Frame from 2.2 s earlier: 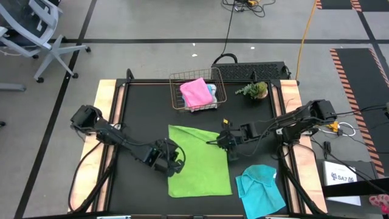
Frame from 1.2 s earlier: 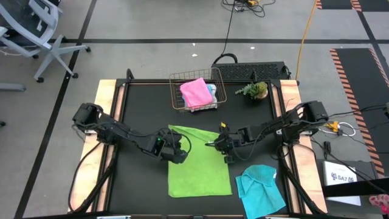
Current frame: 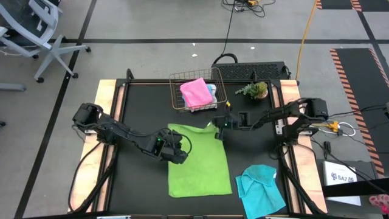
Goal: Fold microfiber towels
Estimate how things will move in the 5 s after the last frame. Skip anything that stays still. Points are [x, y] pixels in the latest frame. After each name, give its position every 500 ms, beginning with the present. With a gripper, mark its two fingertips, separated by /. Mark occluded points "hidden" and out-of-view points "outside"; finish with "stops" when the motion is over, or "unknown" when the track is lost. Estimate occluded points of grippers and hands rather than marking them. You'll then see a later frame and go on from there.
left gripper: [180, 161]/[177, 162] [181, 157]/[179, 158] [183, 153]/[180, 155] [182, 156]/[180, 158] [179, 167]/[177, 169] [173, 176]/[170, 178] [168, 162]/[165, 164] [174, 141]/[170, 142] [175, 132]/[165, 136] [171, 137]/[160, 140] [170, 140]/[160, 139]
right gripper: [212, 126]/[213, 128] [215, 122]/[216, 126] [218, 123]/[220, 128] [222, 141]/[224, 146] [221, 161]/[222, 164] [218, 172]/[219, 175] [216, 168]/[218, 171] [216, 145]/[218, 148] [218, 129]/[225, 133] [222, 126]/[235, 134] [226, 123]/[235, 129]

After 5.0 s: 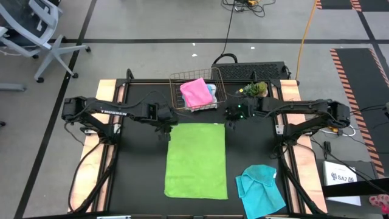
green microfiber towel: [196, 161] [196, 161] [196, 161] [196, 161] [196, 161] [196, 161] [197, 160] [197, 160] [197, 159] [197, 164] [197, 169]
left gripper: [170, 140]/[160, 139] [170, 141]/[160, 142] [171, 136]/[163, 137] [171, 134]/[165, 137] [171, 135]/[165, 138] [171, 134]/[168, 136] [172, 134]/[169, 136] [173, 133]/[170, 135] [173, 133]/[171, 134] [171, 146]/[169, 148] [170, 160]/[167, 161]
right gripper: [226, 123]/[235, 129] [223, 128]/[232, 133] [223, 130]/[232, 136] [223, 130]/[232, 136] [222, 131]/[229, 136] [222, 132]/[226, 135] [223, 132]/[227, 135] [224, 132]/[227, 134] [226, 132]/[228, 134] [226, 144]/[229, 146] [227, 157]/[230, 159]

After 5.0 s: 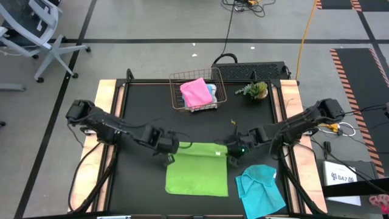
green microfiber towel: [197, 169] [197, 172] [198, 174] [198, 176] [199, 178] [200, 179] [201, 179] [201, 179] [201, 179] [201, 178] [201, 174]
left gripper: [170, 160]/[167, 161] [166, 178]/[163, 179] [166, 185]/[163, 186] [167, 190]/[164, 191] [168, 195]/[165, 196] [169, 195]/[163, 198] [169, 192]/[162, 197] [171, 186]/[166, 190] [174, 180]/[170, 182] [177, 175]/[174, 177] [178, 170]/[175, 171]
right gripper: [227, 157]/[230, 159] [225, 173]/[227, 174] [226, 181]/[228, 183] [228, 187]/[230, 189] [229, 193]/[232, 195] [231, 193]/[236, 198] [232, 190]/[239, 196] [231, 185]/[237, 190] [227, 180]/[231, 183] [225, 175]/[227, 177] [221, 167]/[224, 169]

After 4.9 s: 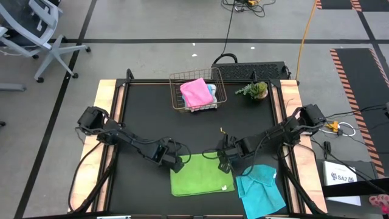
green microfiber towel: [201, 174] [201, 175] [201, 175] [201, 175] [201, 170] [200, 164] [200, 156] [199, 151] stops
left gripper: [178, 169]/[176, 171] [176, 172]/[173, 173] [174, 174]/[171, 176] [173, 181]/[171, 183] [175, 177]/[173, 179] [178, 170]/[175, 172] [179, 161]/[177, 163] [176, 163]/[174, 165] [175, 169]/[172, 171] [176, 170]/[171, 173] [176, 171]/[170, 175]
right gripper: [221, 167]/[224, 169] [221, 167]/[224, 169] [221, 167]/[224, 169] [221, 167]/[224, 169] [221, 164]/[223, 165] [220, 159]/[223, 161] [221, 152]/[224, 154] [225, 155]/[228, 157] [225, 167]/[228, 169] [223, 170]/[229, 174] [223, 167]/[229, 174]

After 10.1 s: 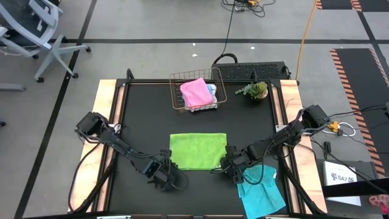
green microfiber towel: [198, 152] [198, 152] [198, 153] [199, 151] [199, 147] [199, 144] stops
left gripper: [173, 169]/[170, 177] [172, 169]/[170, 174] [172, 168]/[170, 170] [172, 160]/[170, 162] [172, 148]/[170, 150] [173, 139]/[171, 142] [173, 136]/[171, 139] [173, 134]/[169, 142] [174, 139]/[170, 145] [179, 146]/[176, 149] [179, 149]/[177, 151]
right gripper: [222, 167]/[226, 173] [222, 167]/[225, 171] [224, 166]/[226, 168] [226, 159]/[227, 161] [226, 148]/[227, 151] [226, 143]/[228, 145] [226, 140]/[227, 142] [225, 138]/[230, 145] [221, 143]/[225, 148] [221, 150]/[223, 152] [218, 151]/[221, 153]

